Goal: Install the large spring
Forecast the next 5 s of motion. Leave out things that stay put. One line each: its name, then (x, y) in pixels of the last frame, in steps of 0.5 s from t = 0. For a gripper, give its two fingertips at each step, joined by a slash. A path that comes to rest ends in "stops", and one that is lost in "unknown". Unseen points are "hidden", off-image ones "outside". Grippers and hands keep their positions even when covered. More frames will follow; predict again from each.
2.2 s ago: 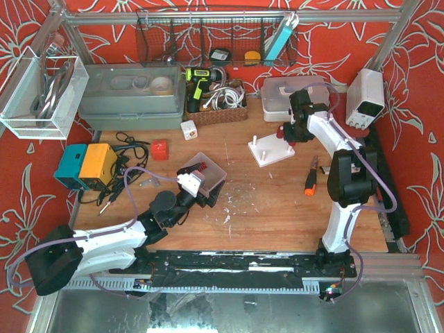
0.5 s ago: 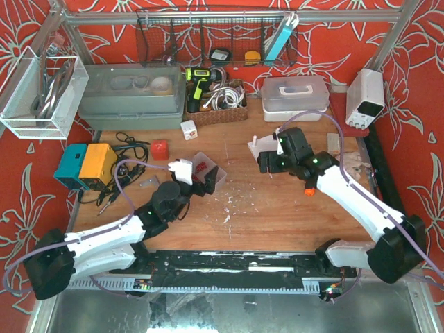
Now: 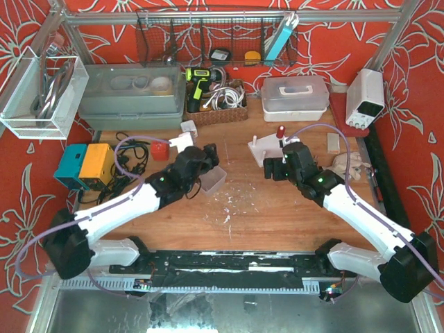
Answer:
large red spring: hidden hidden (200, 168) hidden hidden hidden hidden (210, 152) (225, 174) (235, 180) (236, 180)
robot's left gripper: (195, 151)/(214, 145) (198, 154)/(214, 160) (195, 154)/(203, 163) (199, 157)/(202, 165) (200, 163)/(204, 170) (201, 165)/(204, 173) (204, 163)/(206, 169) (209, 143)/(213, 150) (225, 172)/(228, 180) (235, 178)/(239, 186) (241, 178)/(244, 186)
robot's right gripper: (265, 161)/(290, 159) (264, 161)/(289, 159) (265, 161)/(291, 158) (265, 161)/(291, 158) (267, 159)/(293, 157) (268, 159)/(294, 157) (268, 159)/(294, 157) (266, 160)/(293, 158) (246, 166)/(260, 161) (232, 179)/(243, 174) (231, 184)/(241, 179)

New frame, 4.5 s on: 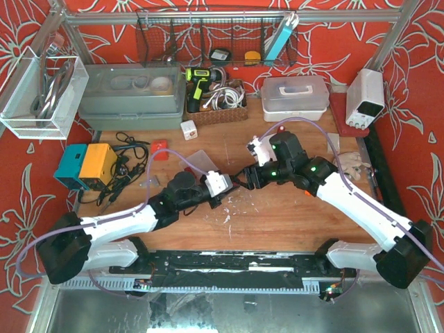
large red spring: (234, 180) (236, 180) (238, 180) (243, 177) hidden hidden hidden (255, 134) (255, 138) stops
robot's left gripper: (235, 178)/(239, 186) (241, 178)/(244, 186) (241, 178)/(244, 186) (231, 164)/(246, 188) (197, 159)/(221, 171) (186, 166)/(210, 175) (185, 165)/(209, 174) (184, 164)/(208, 172) (184, 163)/(208, 172) (184, 163)/(208, 173) (184, 162)/(208, 165)
robot's right gripper: (232, 179)/(243, 174) (231, 184)/(241, 179) (234, 183)/(240, 181) (242, 174)/(248, 171) (262, 141)/(270, 139) (256, 128)/(264, 126) (253, 128)/(260, 126) (252, 132)/(259, 130) (252, 135)/(258, 133) (250, 134)/(264, 131) (252, 147)/(277, 142)

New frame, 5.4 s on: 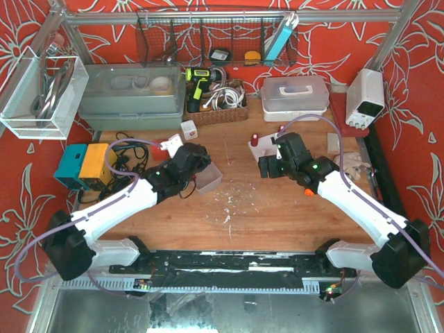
large red spring: (191, 173) (191, 173) hidden hidden hidden hidden hidden hidden (194, 144) (205, 148) (224, 155)
robot's left gripper: (186, 159)/(204, 149) (195, 167)/(206, 158) (188, 174)/(198, 167) (190, 178)/(200, 171) (195, 177)/(205, 171) (192, 175)/(201, 168) (192, 173)/(197, 169) (193, 166)/(198, 162) (191, 154)/(198, 150) (204, 154)/(211, 155) (222, 159)/(228, 163)
robot's right gripper: (260, 163)/(285, 159) (261, 159)/(287, 155) (263, 157)/(289, 154) (264, 157)/(290, 154) (264, 156)/(290, 153) (265, 157)/(291, 154) (264, 157)/(291, 154) (264, 156)/(291, 153) (267, 155)/(293, 152) (250, 136)/(272, 132) (229, 154)/(244, 150)

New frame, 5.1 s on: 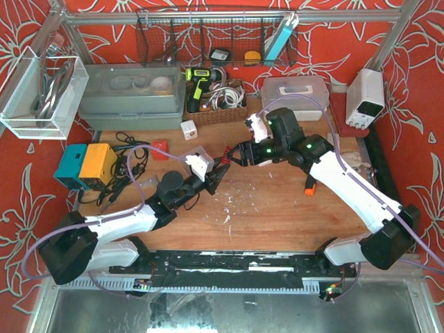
large red spring: (226, 155) (232, 159) (234, 159) hidden hidden hidden hidden hidden (263, 155) stops
robot's left gripper: (223, 159)/(229, 164) (228, 162)/(233, 168) (218, 156)/(233, 169) (200, 160)/(224, 171) (199, 171)/(220, 186) (199, 169)/(220, 185) (198, 169)/(219, 185) (197, 169)/(219, 185) (187, 160)/(211, 172) (141, 150)/(168, 149) (141, 168)/(167, 168)
robot's right gripper: (227, 155)/(242, 151) (223, 156)/(232, 153) (229, 154)/(235, 152) (255, 145)/(263, 143) (260, 143)/(268, 142) (260, 144)/(267, 143) (260, 145)/(267, 144) (259, 147)/(272, 146) (280, 125)/(310, 124) (302, 143)/(332, 141) (312, 157)/(338, 157)

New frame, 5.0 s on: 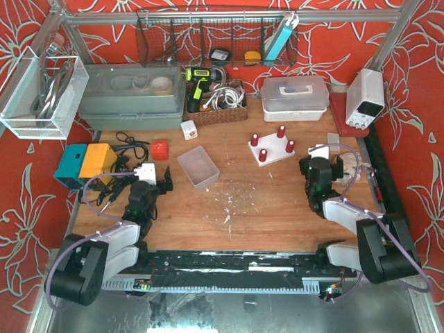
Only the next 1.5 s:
robot's left gripper: (142, 168)/(168, 168) (151, 162)/(176, 165) stops

